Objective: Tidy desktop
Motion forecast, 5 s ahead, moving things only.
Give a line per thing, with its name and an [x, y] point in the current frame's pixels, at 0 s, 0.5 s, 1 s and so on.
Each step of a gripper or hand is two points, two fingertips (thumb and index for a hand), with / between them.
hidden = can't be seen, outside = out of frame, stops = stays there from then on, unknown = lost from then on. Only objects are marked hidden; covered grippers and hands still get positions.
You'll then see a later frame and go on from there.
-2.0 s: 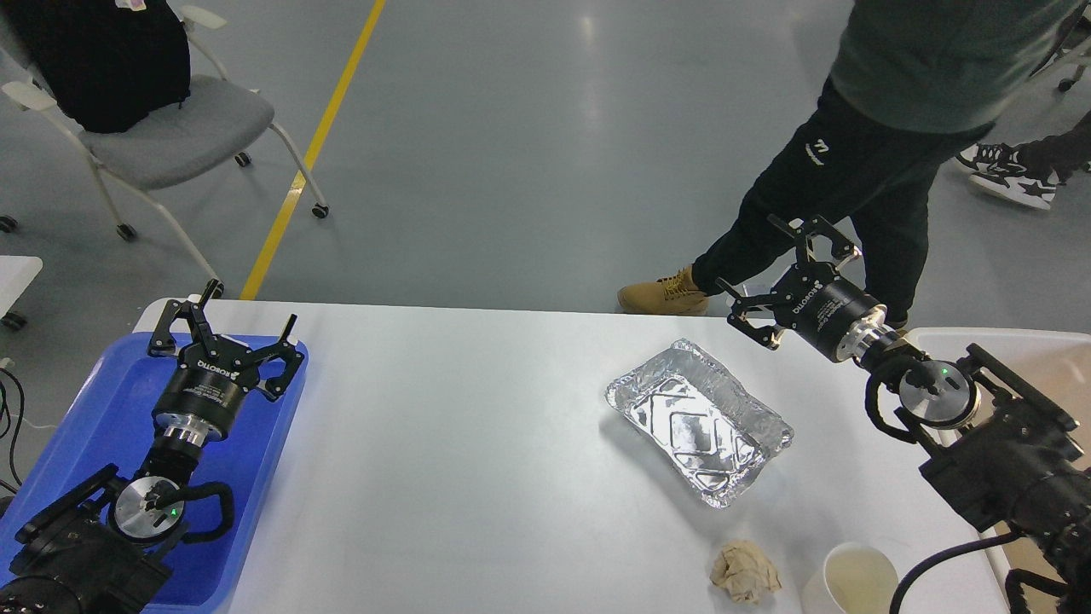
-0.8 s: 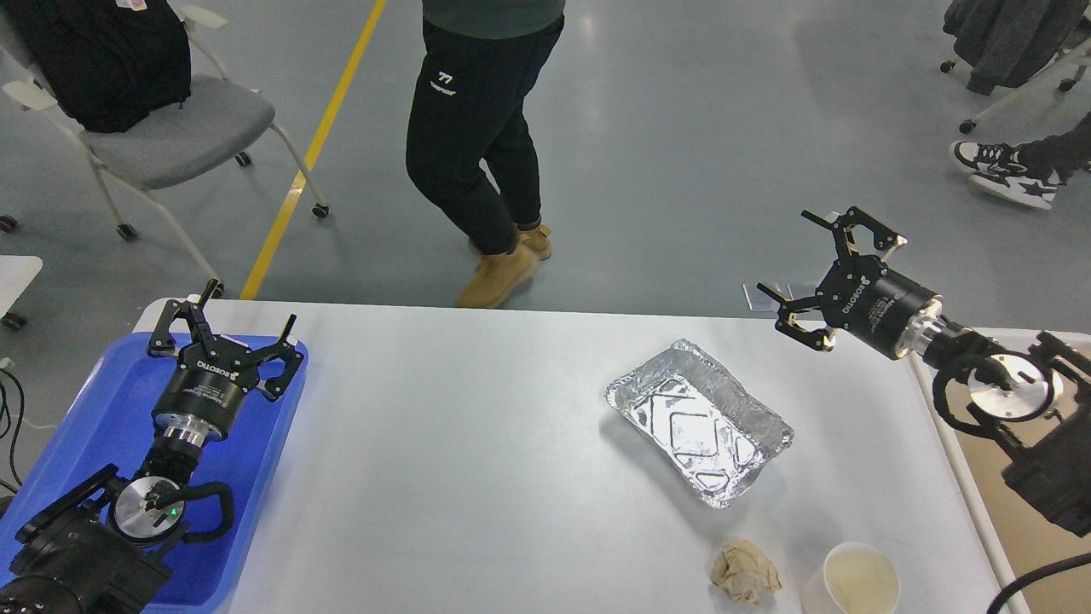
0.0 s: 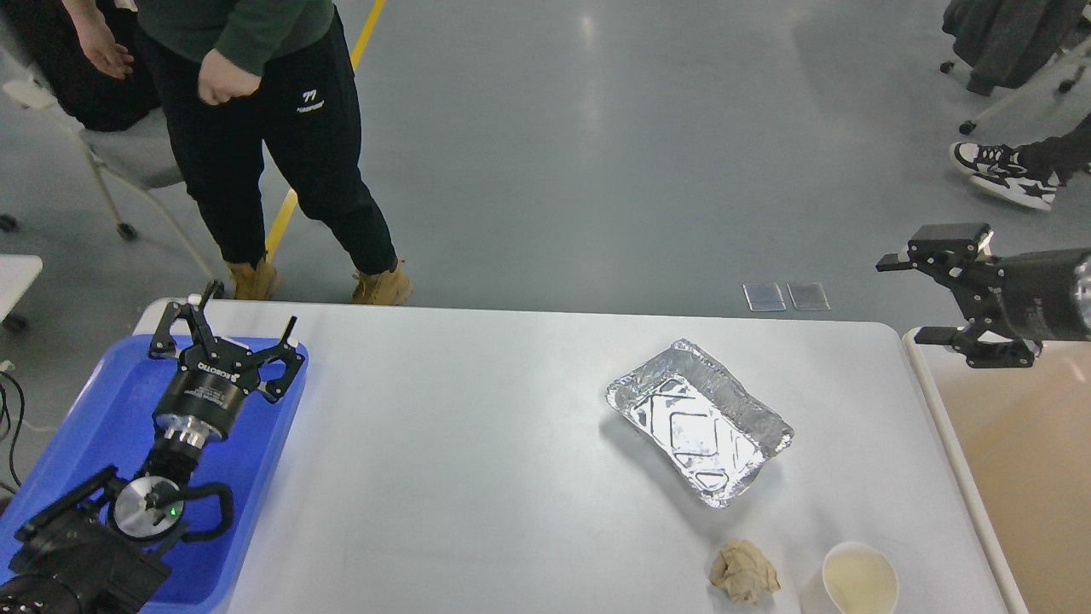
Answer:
hand on the left: [130, 56]/[124, 77] [194, 153]/[177, 197] [293, 164]/[303, 184] [250, 147]/[259, 166] [263, 104]/[268, 119] [268, 101]/[269, 117] [270, 106]/[271, 121] stops
hand on the right: [203, 89]/[211, 102] [277, 122]/[301, 138] [298, 118]/[310, 130] [257, 85]/[266, 108] [241, 69]/[246, 96] stops
robot's right gripper: [882, 254]/[914, 320] [887, 332]/[965, 366] [917, 367]/[1018, 380] [959, 379]/[1074, 387] [959, 350]/[1075, 356] [970, 391]/[1085, 392] [933, 517]/[1033, 516] [859, 535]/[941, 534] [840, 573]/[916, 575] [843, 577]/[891, 577] [867, 584]/[867, 584]

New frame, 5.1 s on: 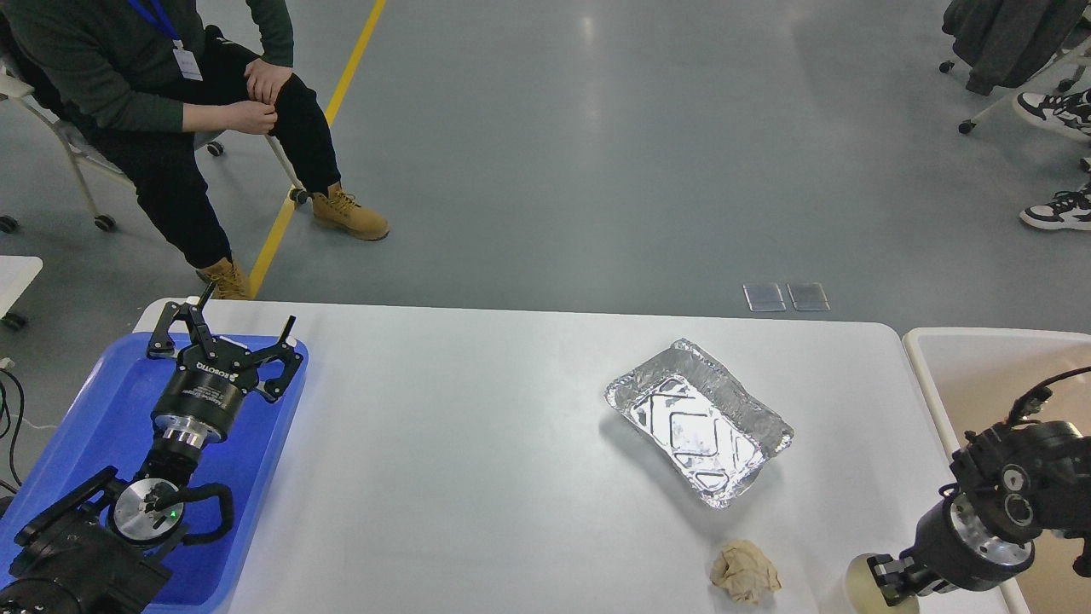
white paper cup: [866, 590] [891, 580] [952, 474] [977, 272] [997, 190] [1055, 168] [1084, 269] [1060, 402] [1038, 462] hidden hidden
robot's right gripper: [867, 584]/[867, 584] [887, 568]/[887, 568] [948, 423]/[948, 423] [972, 262]/[972, 262] [1005, 163]/[1005, 163] outside outside [1077, 424]/[1077, 424] outside/[1075, 525] [1088, 440]/[1070, 505] [1064, 256]/[1067, 325]

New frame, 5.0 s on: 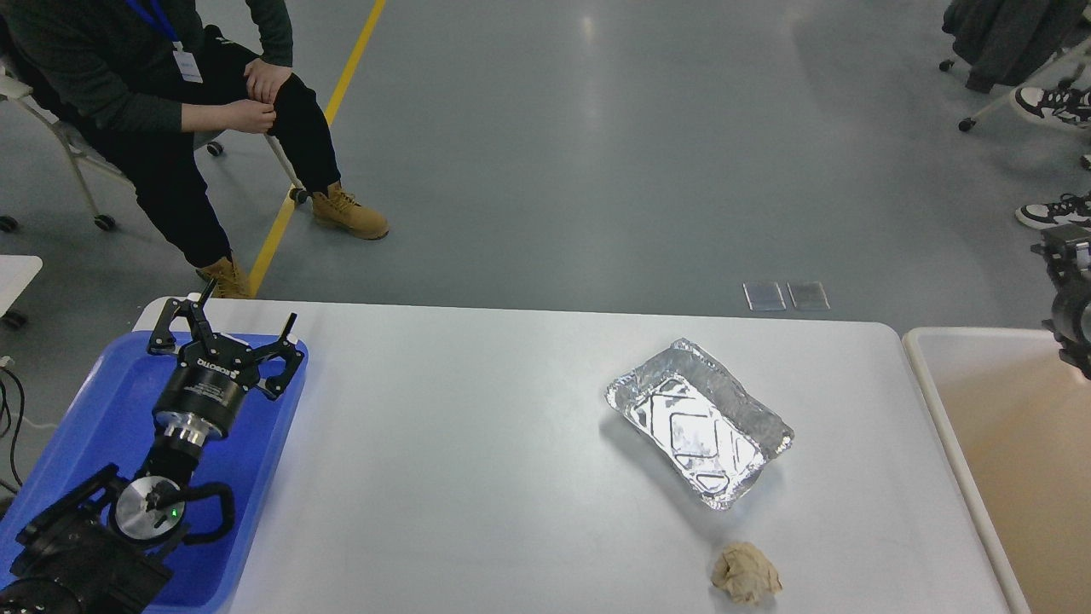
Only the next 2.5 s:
robot's right gripper: [1063, 255]/[1067, 324] [990, 140]/[1029, 203] [831, 123]/[900, 166] [684, 220]/[775, 224] [678, 329]/[766, 302] [779, 333]/[875, 319]

